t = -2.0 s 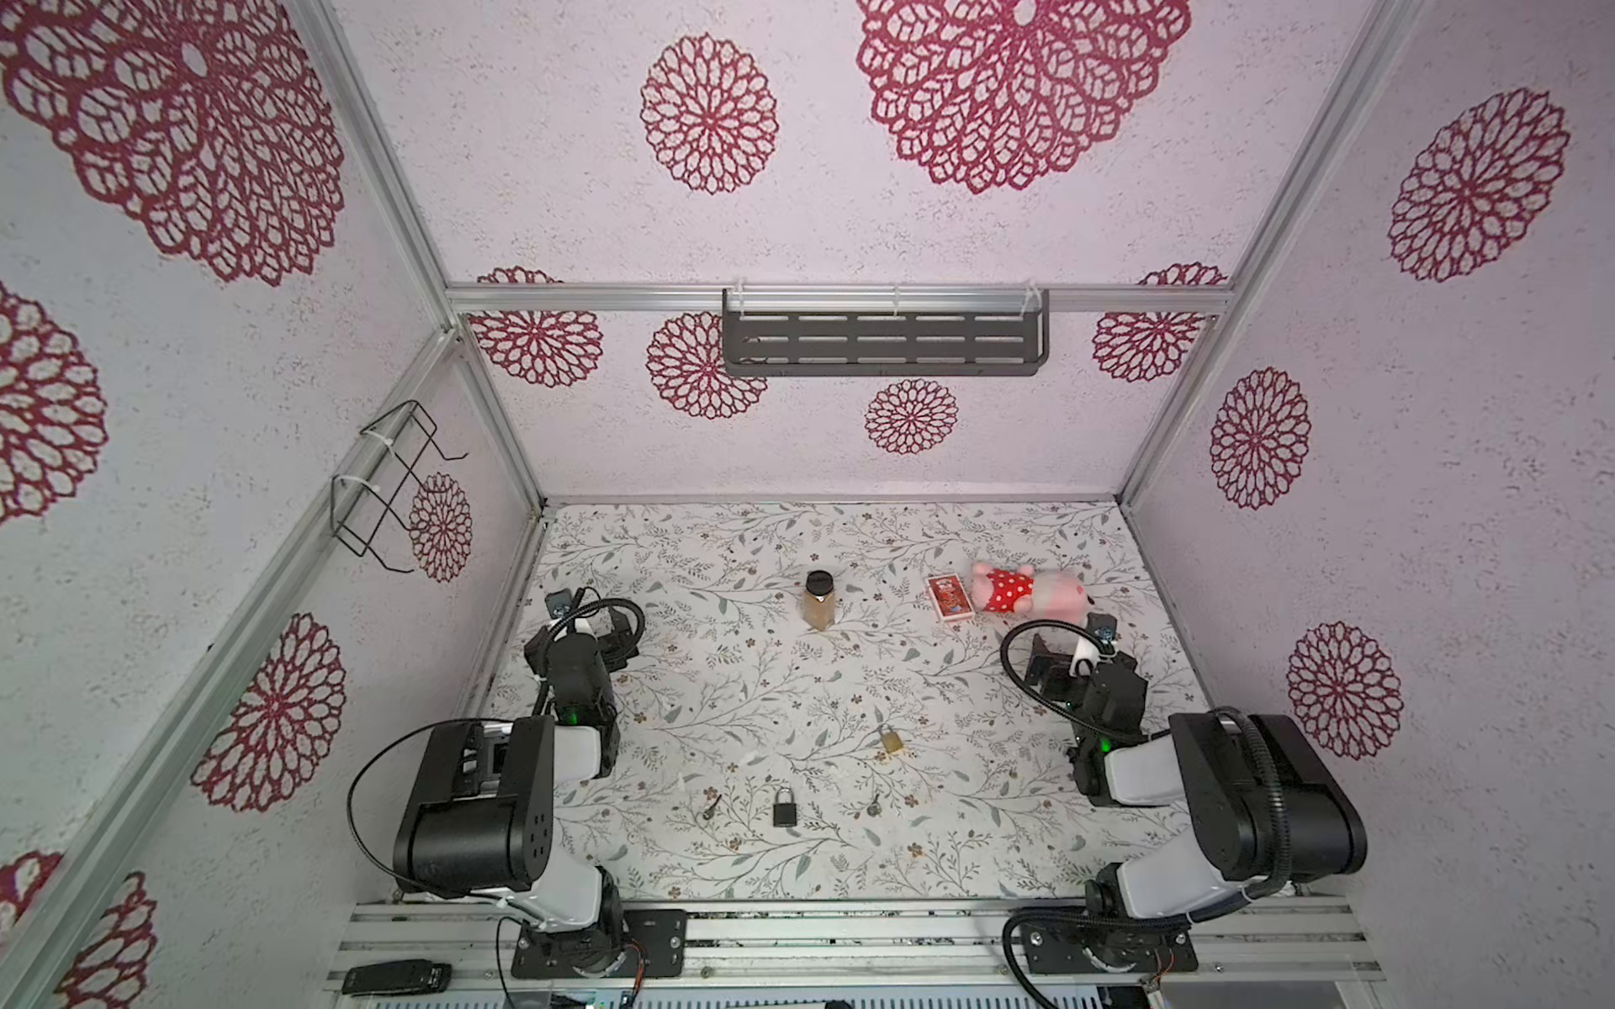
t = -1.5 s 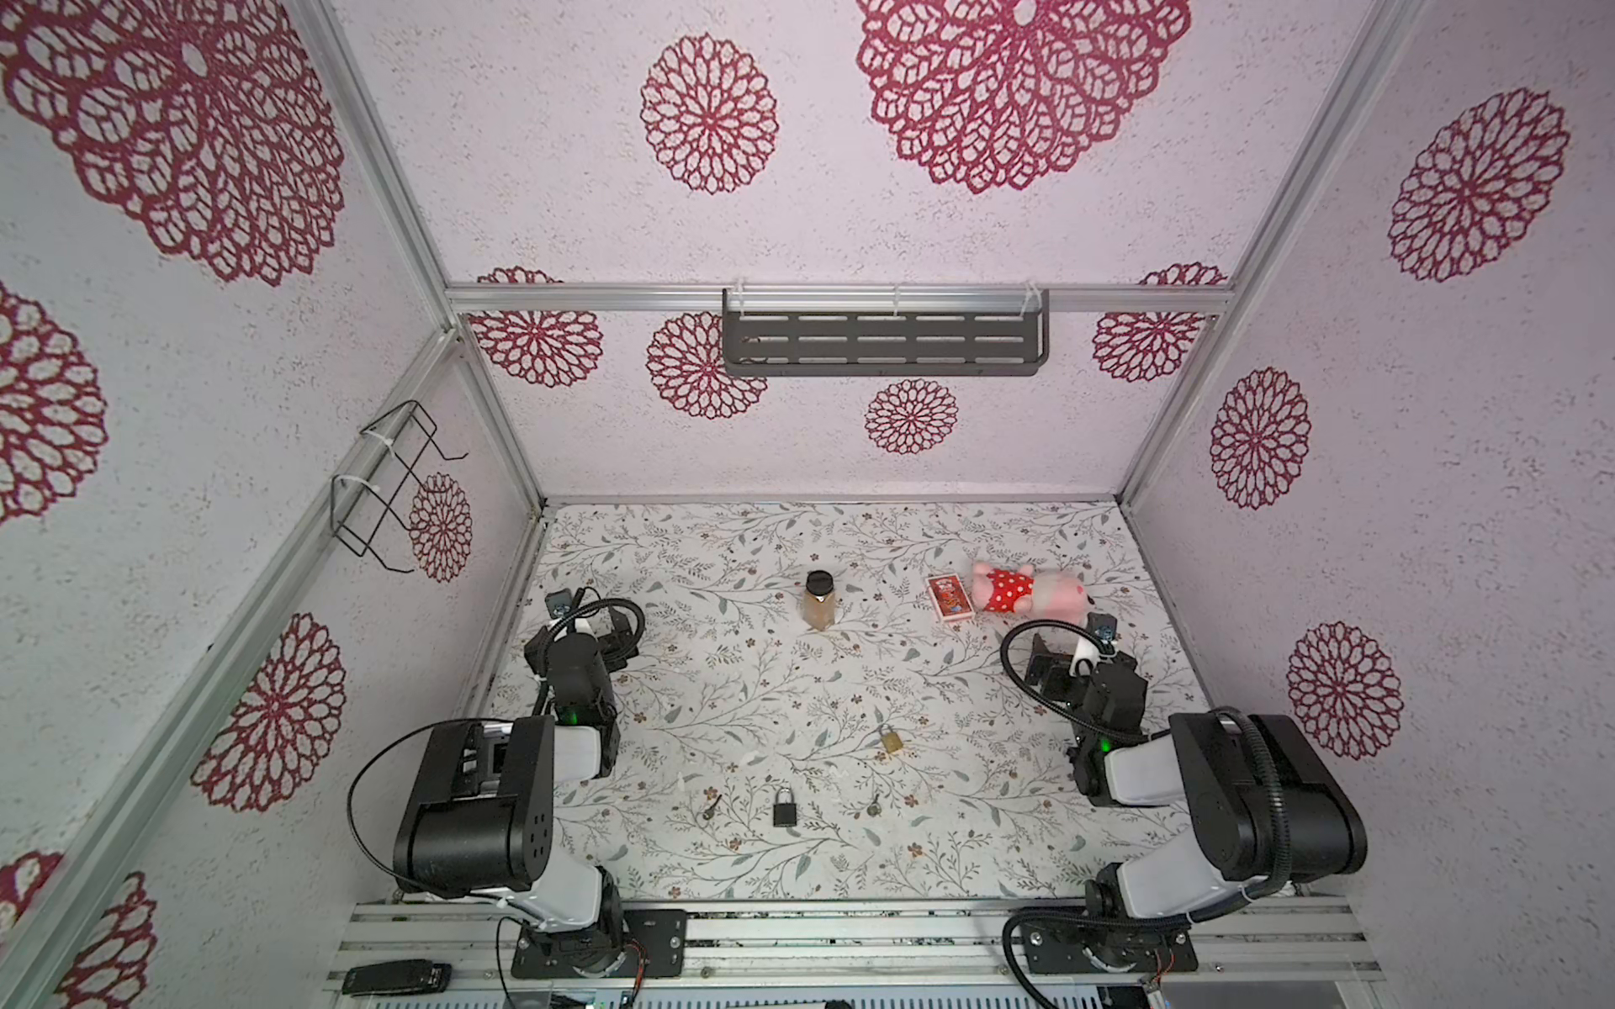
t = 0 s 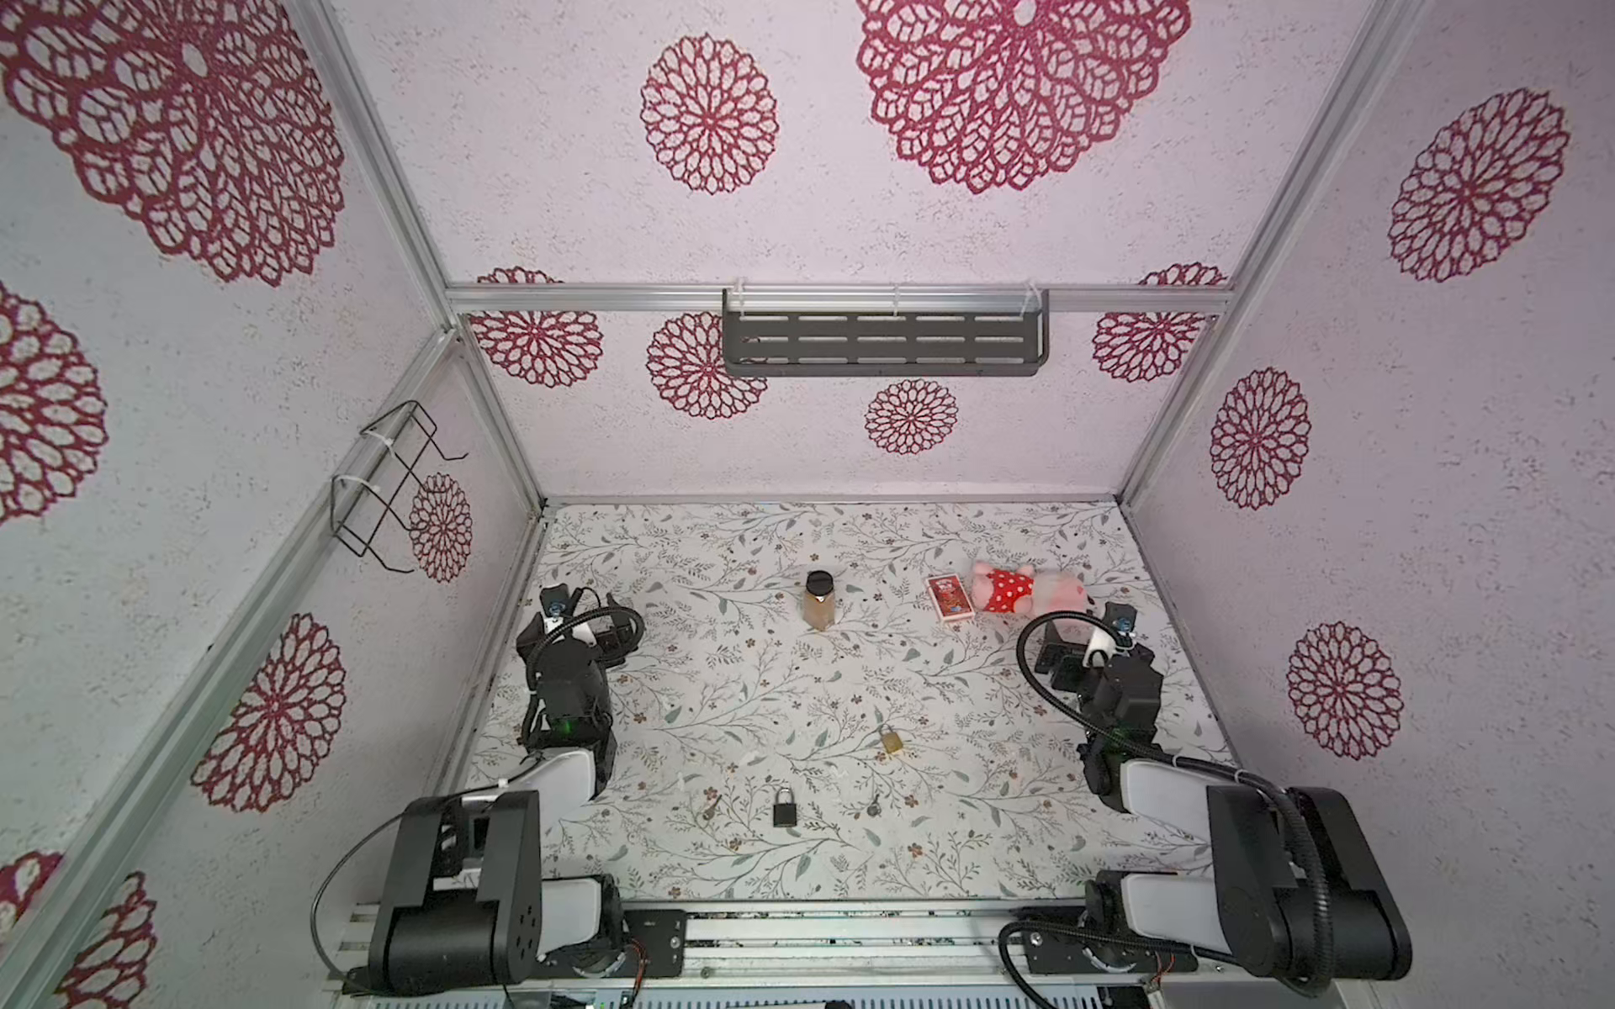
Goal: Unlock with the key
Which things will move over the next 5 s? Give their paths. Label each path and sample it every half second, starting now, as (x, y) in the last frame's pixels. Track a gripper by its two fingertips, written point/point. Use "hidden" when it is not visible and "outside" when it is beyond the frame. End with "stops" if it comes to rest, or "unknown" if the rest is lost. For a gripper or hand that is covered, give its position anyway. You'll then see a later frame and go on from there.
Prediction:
robot's left gripper: (541, 616)/(609, 598) (528, 607)/(593, 577) (564, 650)/(611, 610) (636, 669)/(688, 638) (717, 706)/(772, 689) (743, 734)/(797, 718) (753, 744)/(808, 726) stops
robot's right gripper: (1050, 624)/(1116, 634) (1057, 612)/(1117, 636) (1028, 653)/(1081, 682) (945, 686)/(1003, 698) (872, 741)/(930, 743) (856, 784)/(905, 788) (863, 797)/(907, 800) (872, 805)/(916, 807) (893, 808)/(938, 809) (882, 794)/(913, 799) (883, 797)/(902, 800)

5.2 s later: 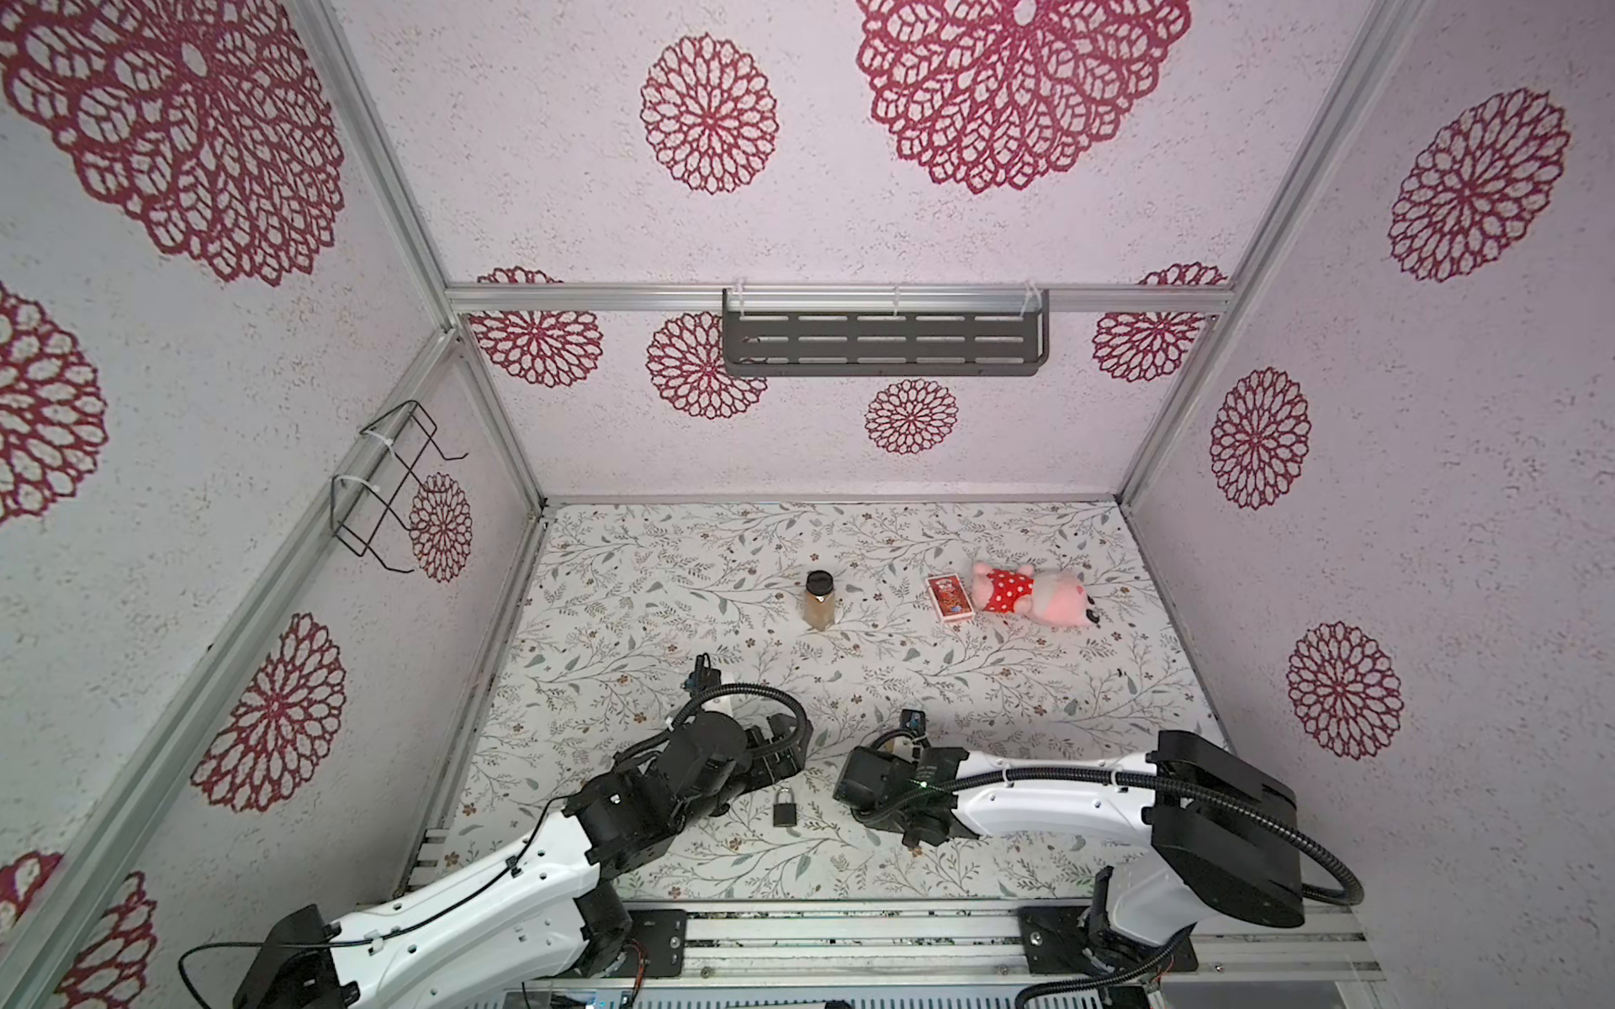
robot's left gripper: (757, 748)/(810, 728) (759, 750)/(812, 730) (760, 752)/(813, 731) (761, 752)/(813, 731) (761, 753)/(813, 732) (760, 755)/(812, 734) (760, 756)/(812, 735) (759, 753)/(811, 731) (783, 731)/(823, 711) (833, 715)/(854, 704) (855, 712)/(870, 704)
robot's right gripper: (888, 801)/(904, 804) (897, 806)/(905, 807) (896, 810)/(917, 814) (901, 819)/(920, 822) (904, 824)/(916, 825) (913, 827)/(919, 828) (917, 825)/(918, 826) (912, 799)/(914, 799) (909, 750)/(910, 751) (897, 738)/(898, 738) (888, 727)/(889, 727)

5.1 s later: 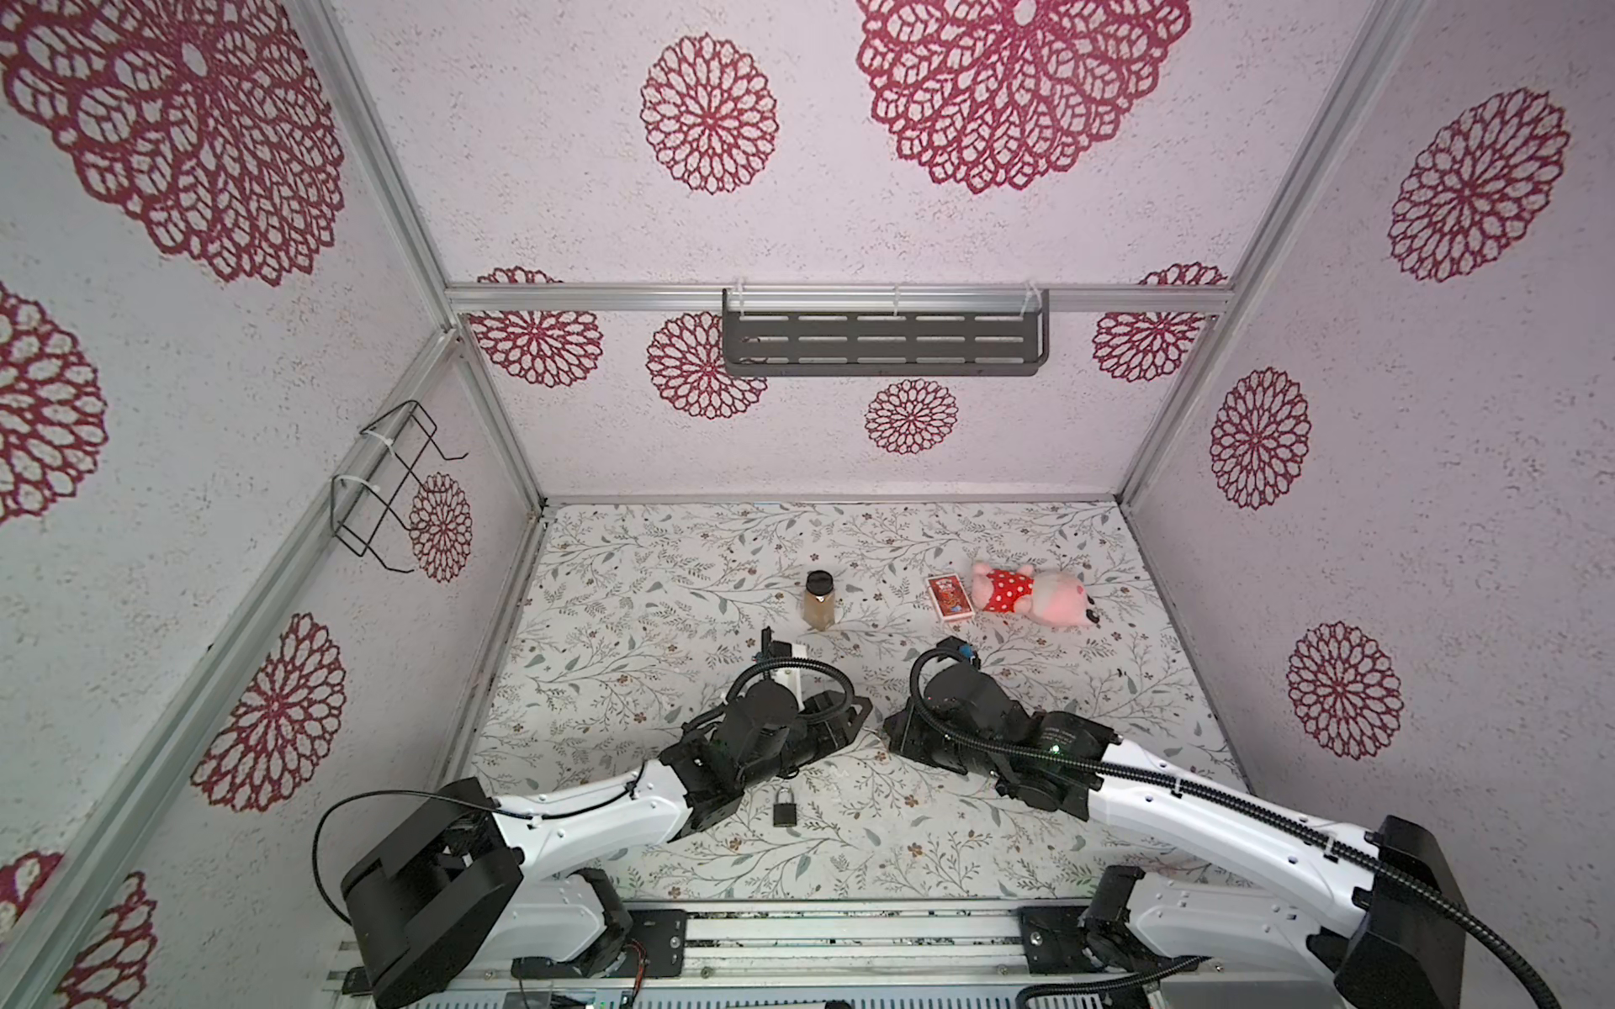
small silver key: (881, 726) (878, 719) (876, 711) (875, 700) (874, 685) (881, 676) (883, 676) (888, 671) stops
robot's left gripper: (855, 713)/(871, 705) (867, 712)/(877, 706) (873, 708)/(875, 706) (868, 708)/(870, 707) (850, 673)/(852, 672) (856, 663)/(858, 664) (867, 659)/(869, 659) (876, 658)/(878, 658) (888, 651)/(890, 651) stops
robot's right gripper: (887, 725)/(888, 725) (884, 718)/(885, 718) (881, 711)/(882, 712) (876, 701)/(895, 709) (886, 683)/(912, 688) (886, 683)/(893, 682) (889, 683)/(889, 683) (893, 677)/(901, 674) stops

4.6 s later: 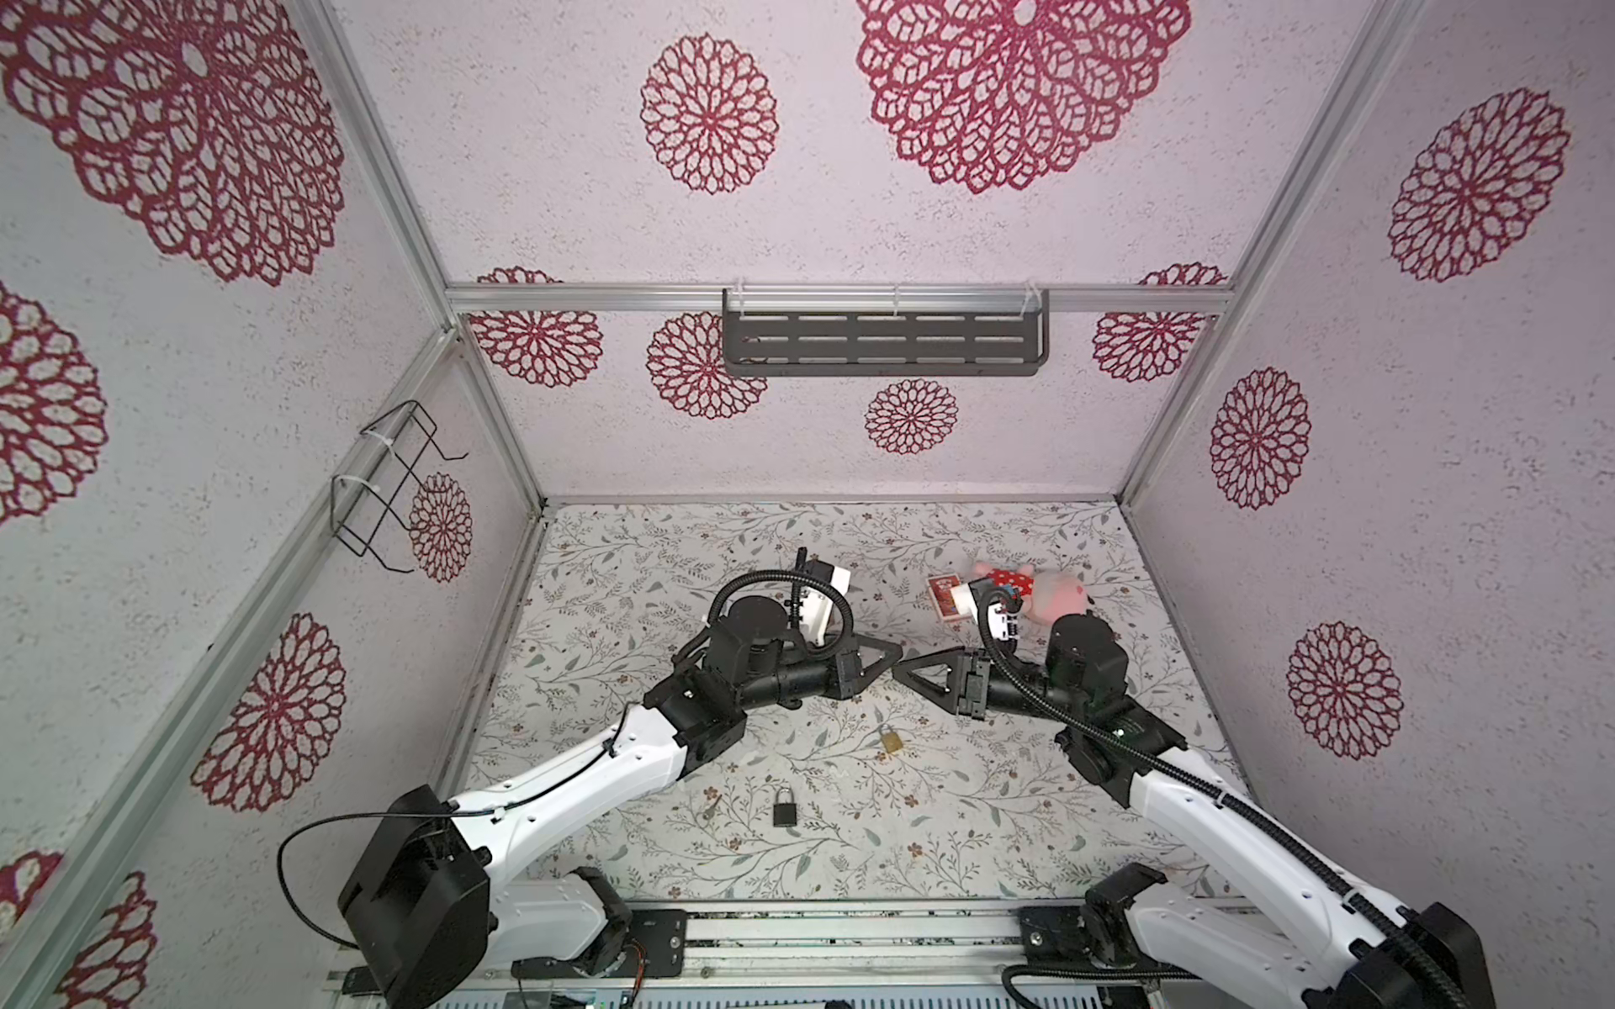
small silver key: (888, 663) (891, 661) (891, 661) (898, 659) (920, 677) (956, 719) (974, 732) hidden hidden hidden hidden
robot's left gripper: (898, 651)/(899, 651) (899, 646)/(901, 646) (904, 644)/(905, 645) (895, 638)/(913, 639) (852, 647)/(891, 639) (852, 722)/(897, 713) (871, 746)/(918, 740) (866, 746)/(909, 742) (867, 746)/(899, 743) stops
robot's right gripper: (894, 672)/(898, 668) (896, 667)/(897, 665) (895, 668)/(896, 668) (901, 665)/(901, 665) (924, 685)/(925, 685) (962, 723)/(964, 723) (982, 734)/(983, 735) stops

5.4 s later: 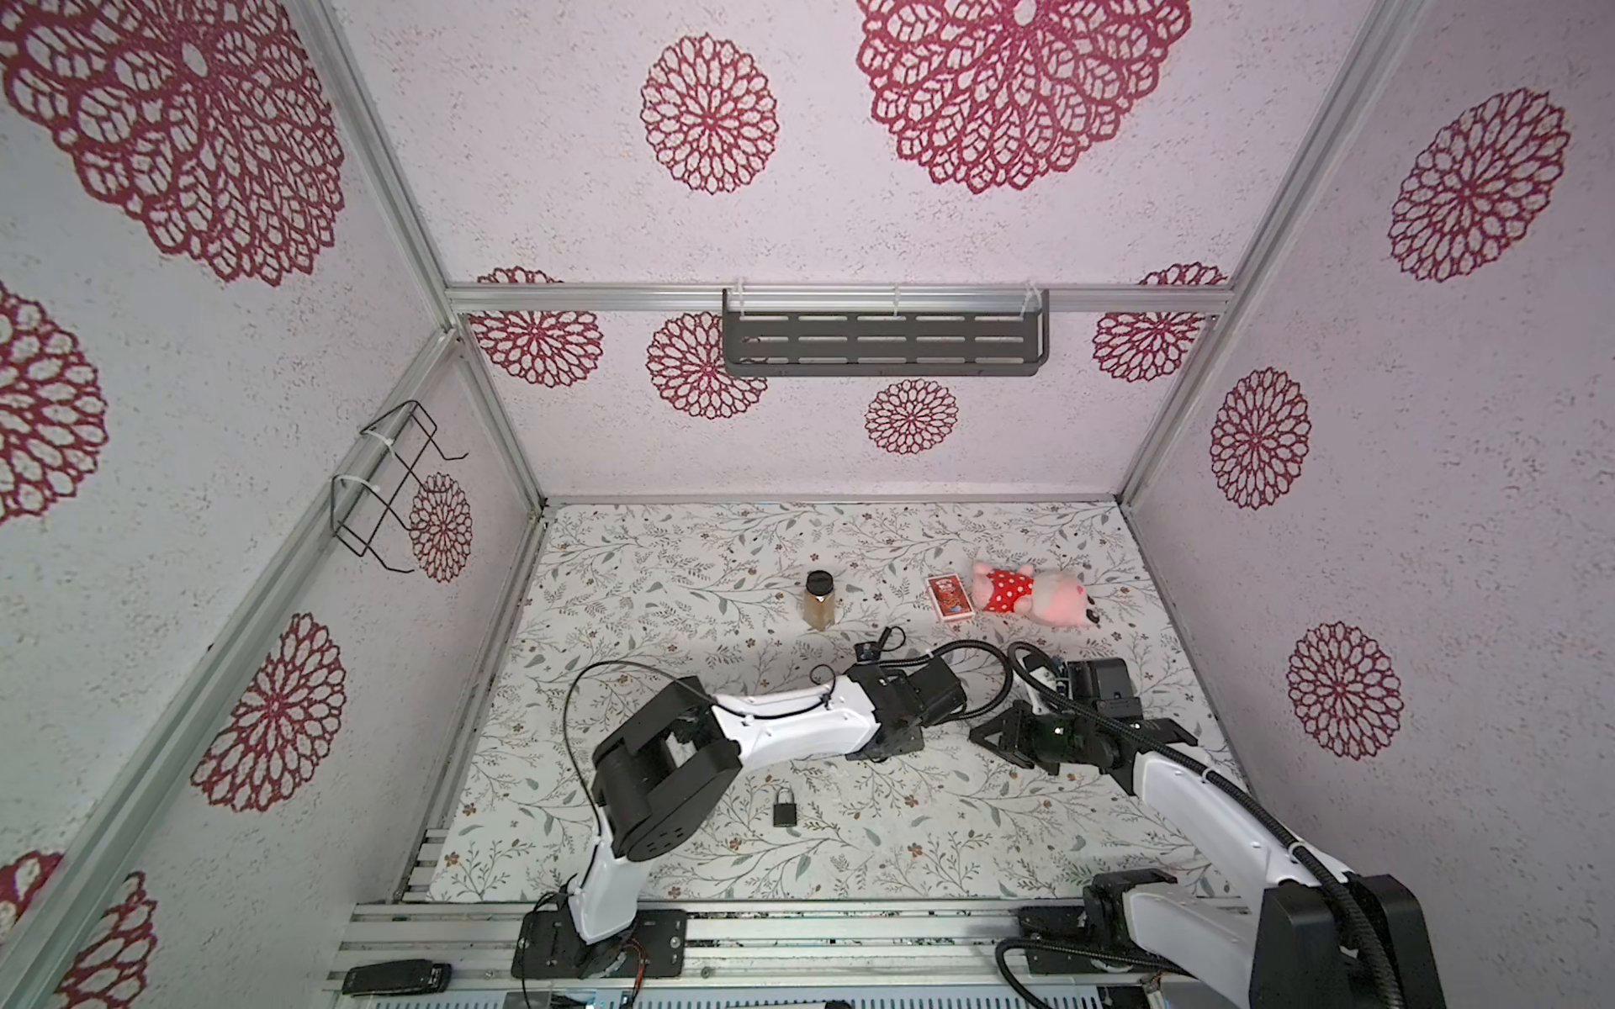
small silver key: (964, 732) (912, 727) (864, 719) (855, 706) (858, 702) (862, 700) (864, 697) (865, 694) hidden hidden hidden
robot's left gripper: (869, 733)/(886, 729) (835, 696)/(850, 686) (835, 684)/(846, 670) (843, 683)/(853, 669) stops
robot's right gripper: (970, 737)/(971, 738) (920, 733)/(921, 733) (865, 729)/(866, 729) (859, 712)/(860, 712) (864, 706)/(865, 707) stops

